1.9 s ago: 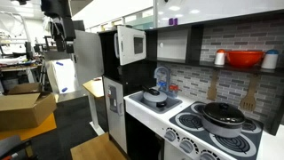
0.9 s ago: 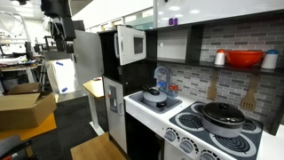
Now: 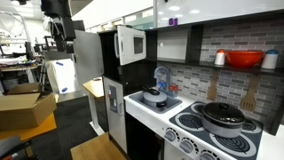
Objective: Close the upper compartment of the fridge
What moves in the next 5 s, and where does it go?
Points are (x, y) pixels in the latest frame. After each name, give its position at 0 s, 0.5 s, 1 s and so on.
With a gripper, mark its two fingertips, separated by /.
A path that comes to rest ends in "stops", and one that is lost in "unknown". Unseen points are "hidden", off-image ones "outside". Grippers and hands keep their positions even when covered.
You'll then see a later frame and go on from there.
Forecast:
gripper: (70, 53)/(61, 52) (70, 53)/(61, 52) (70, 53)/(61, 52) (70, 53)/(61, 52) (70, 53)/(61, 52) (70, 53)/(61, 52) (60, 52)/(50, 51) (44, 54)/(32, 54) (23, 48)/(6, 48) (31, 49)/(12, 49) (45, 49)/(27, 49)

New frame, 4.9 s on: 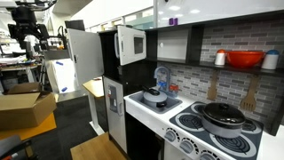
grey upper fridge door: (87, 55) (87, 55) (88, 55) (91, 55) (96, 56) (103, 55) (108, 55) (110, 54) stops
gripper: (44, 50)/(26, 49) (53, 47)/(35, 48) (68, 48)/(51, 52) (78, 47)/(62, 53) (89, 45)/(73, 52) (100, 46)/(85, 53) (106, 48)/(92, 54) (110, 48)/(97, 55) (112, 48)/(99, 55) (112, 48)/(98, 55) (80, 52)/(62, 56)

